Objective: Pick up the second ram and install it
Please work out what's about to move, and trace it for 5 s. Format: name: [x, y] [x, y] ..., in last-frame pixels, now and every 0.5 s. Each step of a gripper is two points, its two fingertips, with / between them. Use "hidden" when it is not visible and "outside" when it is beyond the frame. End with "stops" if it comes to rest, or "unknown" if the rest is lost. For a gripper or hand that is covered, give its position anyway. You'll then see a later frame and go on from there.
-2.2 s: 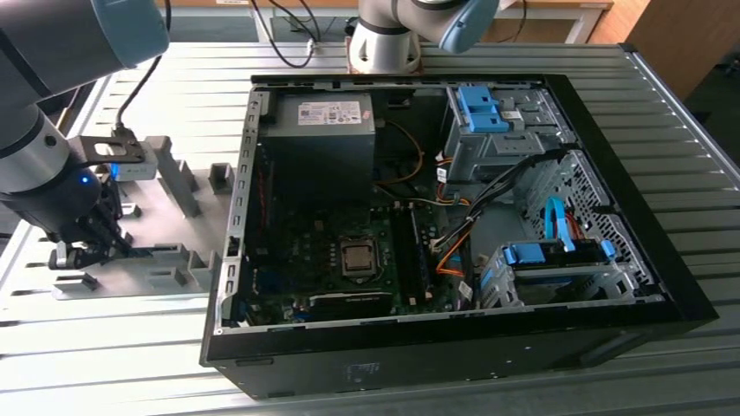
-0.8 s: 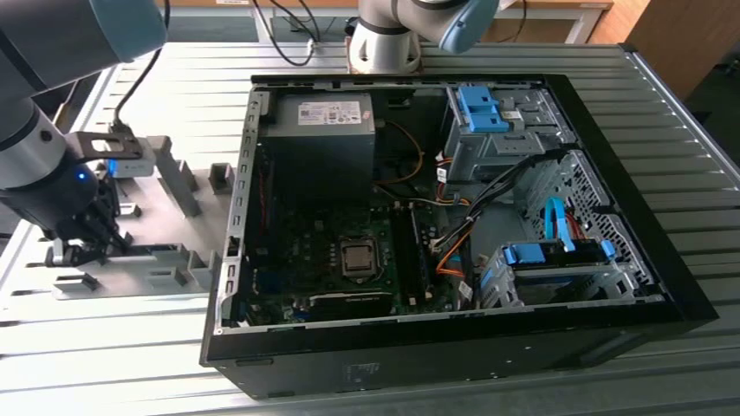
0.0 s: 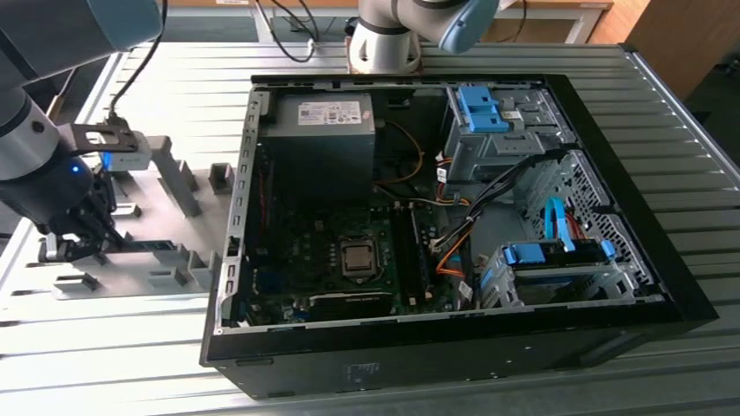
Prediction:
RAM stick: [118, 247] [115, 244] [112, 240] [110, 240] [109, 239] [108, 237] [103, 234] [98, 229] [92, 222] [85, 214] [77, 206]
gripper: [116, 246]/[115, 249] [113, 243]/[112, 246] [110, 240]/[109, 243] [108, 238]/[107, 241] [107, 238]/[107, 241] [107, 237]/[106, 240] [103, 233]/[102, 236] [99, 229]/[98, 231] [93, 223]/[92, 226] [86, 215]/[85, 218] [79, 208]/[78, 211]

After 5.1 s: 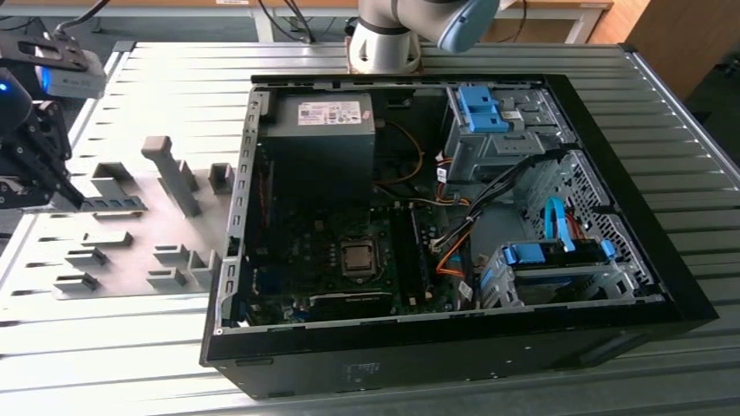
RAM stick: [75, 205] [64, 194] [53, 183] [45, 174] [28, 159] [13, 142] [6, 135] [16, 135] [40, 134] [67, 134] [93, 133]
gripper: [77, 207]/[76, 209] [69, 198]/[68, 201] [57, 185]/[55, 188] [47, 175]/[46, 178] [34, 161]/[32, 164] [17, 144]/[15, 148] [12, 139]/[10, 142] [16, 138]/[14, 141] [40, 138]/[38, 141] [67, 138]/[66, 141] [94, 138]/[93, 141]

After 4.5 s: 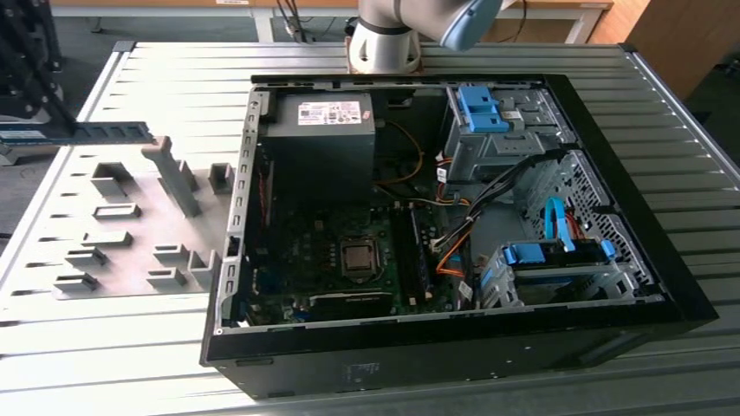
RAM stick: [67, 134] [93, 133] [119, 132] [145, 132] [171, 132] [202, 131] [229, 131] [255, 130] [279, 129] [303, 129] [328, 129]
gripper: [67, 138]/[66, 141] [94, 138]/[93, 141] [121, 138]/[120, 141] [147, 137]/[146, 141] [173, 137]/[172, 140] [198, 137]/[198, 140] [223, 137]/[223, 140] [248, 137]/[248, 140] [273, 136]/[272, 139] [297, 136]/[297, 139] [321, 136]/[321, 139]

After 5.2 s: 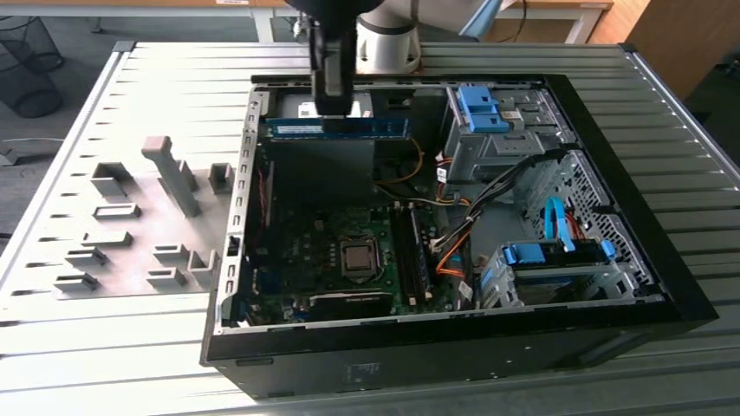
RAM stick: [338, 128] [362, 128] [375, 128] [378, 128] stops
gripper: [331, 136]/[331, 139] [354, 136]/[354, 138] [371, 135]/[371, 138] stops

